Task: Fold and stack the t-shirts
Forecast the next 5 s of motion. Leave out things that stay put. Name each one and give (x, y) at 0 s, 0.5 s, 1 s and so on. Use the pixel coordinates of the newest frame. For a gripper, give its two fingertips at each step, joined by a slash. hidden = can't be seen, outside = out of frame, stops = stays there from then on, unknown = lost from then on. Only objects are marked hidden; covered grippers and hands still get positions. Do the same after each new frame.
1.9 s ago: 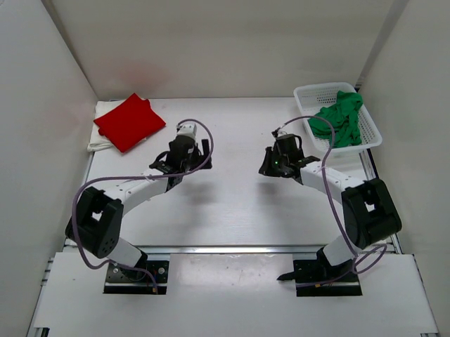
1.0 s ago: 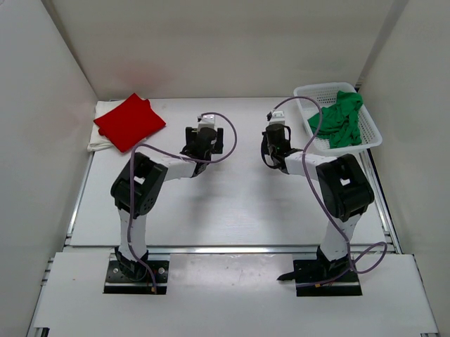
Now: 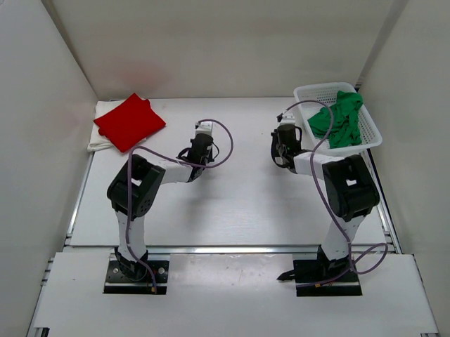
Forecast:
green t-shirt: (340, 121) (340, 121) (340, 121) (340, 121) (324, 105) (282, 90) (215, 157) (216, 181) (216, 181) (218, 173) (228, 152)
robot's left gripper: (205, 150)/(207, 150) (232, 158)/(233, 158) (220, 197)/(228, 198) (215, 193)/(223, 194) (215, 193)/(222, 193) (197, 179)/(204, 176) (160, 173)/(165, 166) (156, 186)/(166, 177) (162, 189)/(172, 179) (166, 159)/(166, 159) (138, 120)/(139, 120)
robot's right gripper: (274, 145)/(274, 145) (299, 109)/(299, 109) (341, 122)/(351, 127) (335, 120)/(344, 124) (334, 112)/(334, 112) (291, 28)/(291, 28) (259, 134)/(269, 134) (250, 170)/(258, 169) (254, 165)/(262, 166) (258, 144)/(258, 144) (275, 115)/(275, 115)

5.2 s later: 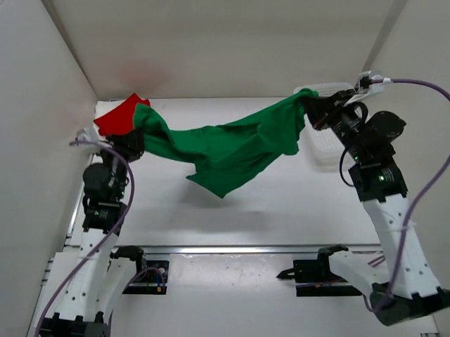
green t-shirt: (232, 144) (247, 184) (247, 181) (242, 174) (236, 167) stops
robot's left gripper: (131, 131)/(139, 127) (145, 181)/(155, 172) (184, 181)/(198, 175) (198, 159)/(198, 159) (167, 150)/(173, 145) (149, 193)/(154, 187) (151, 193)/(155, 188) (152, 189)/(156, 185) (154, 188)/(157, 186) (159, 186)/(159, 186) (172, 163)/(172, 163)
robot's right gripper: (299, 97)/(299, 97) (265, 129)/(274, 132) (264, 158)/(268, 158) (273, 190)/(282, 192) (270, 197)/(279, 198) (264, 201)/(273, 201) (263, 204)/(271, 204) (263, 202)/(271, 202) (265, 198)/(273, 198) (269, 201)/(277, 201) (263, 212)/(271, 212)

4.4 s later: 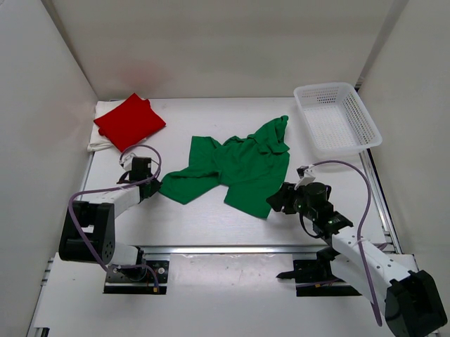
green t-shirt: (236, 167) (237, 167) (239, 167) (240, 166) (244, 148) (241, 133) (225, 165) (224, 132) (228, 81) (218, 147) (225, 160)
robot's left gripper: (157, 187)/(157, 187) (172, 161)/(172, 161) (175, 174)/(175, 174) (177, 173)/(177, 173) (175, 126)/(175, 126) (101, 68)/(101, 68) (139, 113)/(139, 113) (149, 63)/(149, 63) (120, 79)/(120, 79) (143, 174)/(143, 174) (143, 188)/(143, 188)
robot's right gripper: (267, 199)/(275, 199) (264, 213)/(272, 213) (264, 215)/(269, 216) (264, 216)/(264, 217) (290, 145)/(290, 145) (317, 68)/(317, 68) (305, 91)/(305, 91) (302, 35)/(302, 35) (313, 61)/(313, 61) (294, 180)/(294, 180) (291, 212)/(291, 212)

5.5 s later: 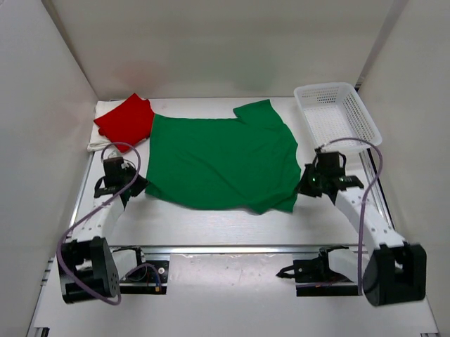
green t-shirt: (225, 159) (225, 150) (225, 147) (226, 149) (227, 157) (229, 165) (230, 170) stops
robot's left gripper: (148, 182)/(148, 182) (146, 162)/(146, 162) (147, 158)/(150, 155) (145, 177)/(152, 170) (153, 180)/(156, 175) (150, 183)/(150, 183) (142, 208)/(151, 198) (175, 192)/(185, 188) (188, 203)/(196, 200) (192, 199)/(200, 197) (193, 199)/(200, 197)
robot's right gripper: (295, 189)/(295, 189) (287, 143)/(287, 143) (283, 134)/(285, 135) (291, 159)/(292, 159) (292, 176)/(299, 181) (300, 186)/(300, 186) (303, 205)/(309, 211) (291, 186)/(291, 186) (278, 189)/(280, 189) (263, 189)/(267, 191) (261, 189)/(263, 190)

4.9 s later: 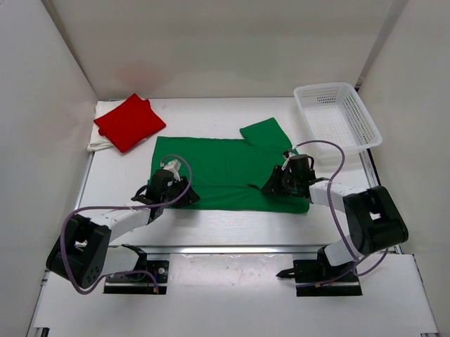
robot's left gripper: (193, 199)/(200, 197) (192, 198)/(198, 196) (193, 198)/(199, 196) (187, 200)/(192, 198) (184, 186)/(191, 184) (153, 153)/(159, 149) (143, 148)/(153, 143) (147, 147)/(153, 145) (156, 146)/(156, 146) (157, 138)/(157, 138) (158, 141)/(158, 141)
robot's right gripper: (262, 189)/(264, 190) (257, 180)/(258, 180) (244, 163)/(251, 164) (262, 198)/(262, 198) (261, 187)/(263, 187) (256, 185)/(256, 185) (257, 188)/(257, 188) (256, 181)/(256, 181) (252, 146)/(258, 146) (262, 117)/(270, 118) (267, 120)/(274, 121)

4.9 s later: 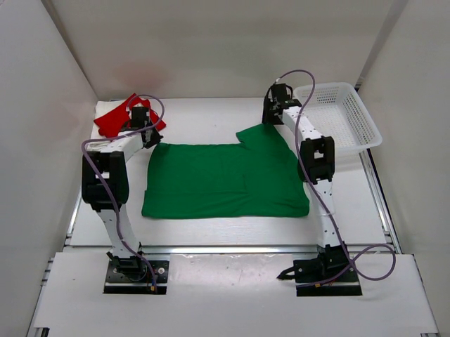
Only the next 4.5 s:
green t-shirt: (228, 178) (228, 178) (228, 178) (228, 180) (227, 187) (228, 192) stops
robot's left gripper: (158, 140)/(158, 140) (158, 143)/(158, 143) (157, 141)/(157, 141) (154, 145)/(154, 145) (146, 154)/(146, 154) (143, 177)/(144, 177) (152, 174)/(157, 170) (181, 188)/(186, 185) (180, 189)/(185, 186) (179, 184)/(183, 181)
robot's right gripper: (265, 121)/(273, 121) (268, 119)/(271, 120) (265, 121)/(265, 121) (285, 134)/(285, 134) (292, 162)/(292, 162) (297, 195)/(297, 195) (282, 186)/(282, 186) (259, 179)/(264, 179) (256, 198)/(256, 198) (251, 200)/(251, 200)

